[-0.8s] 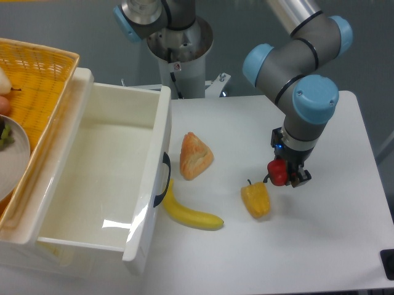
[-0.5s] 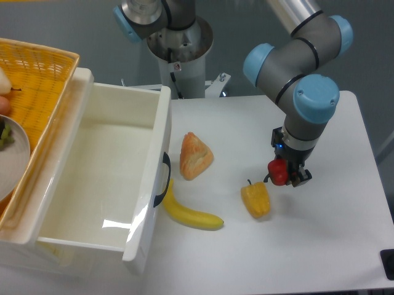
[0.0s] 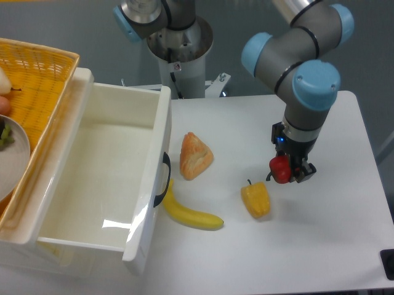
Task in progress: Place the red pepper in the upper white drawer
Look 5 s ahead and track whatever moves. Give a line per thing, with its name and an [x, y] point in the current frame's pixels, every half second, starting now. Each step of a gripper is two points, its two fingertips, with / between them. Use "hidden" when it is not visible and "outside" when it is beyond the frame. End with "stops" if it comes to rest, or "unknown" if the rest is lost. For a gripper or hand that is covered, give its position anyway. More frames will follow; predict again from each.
red bell pepper: [283, 169] [269, 165] [233, 158] [169, 150] [137, 153] [115, 159] [104, 163] [107, 166] [112, 169] [117, 171] [120, 172]
gripper: [288, 174]/[282, 164] [276, 171]/[268, 162] [238, 165]/[228, 157] [169, 152]/[161, 144] [131, 164]/[127, 154] [105, 171]/[103, 161] [102, 170]/[100, 161] [107, 174]/[105, 164] [111, 176]/[110, 166] [119, 177]/[118, 168] [120, 181]/[118, 167]

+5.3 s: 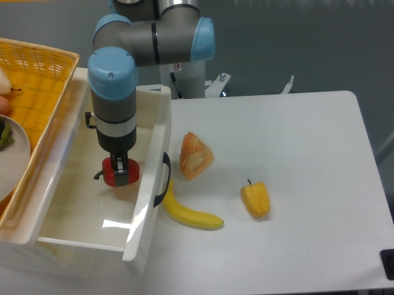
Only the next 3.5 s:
red bell pepper: [121, 171] [126, 182] [130, 183] stops
gripper: [120, 182]/[118, 162] [119, 184]/[116, 158] [116, 185]/[113, 155] [120, 180]/[115, 151] [157, 171]/[136, 148] [213, 168]/[180, 150] [266, 169]/[229, 154] [295, 181]/[260, 168]

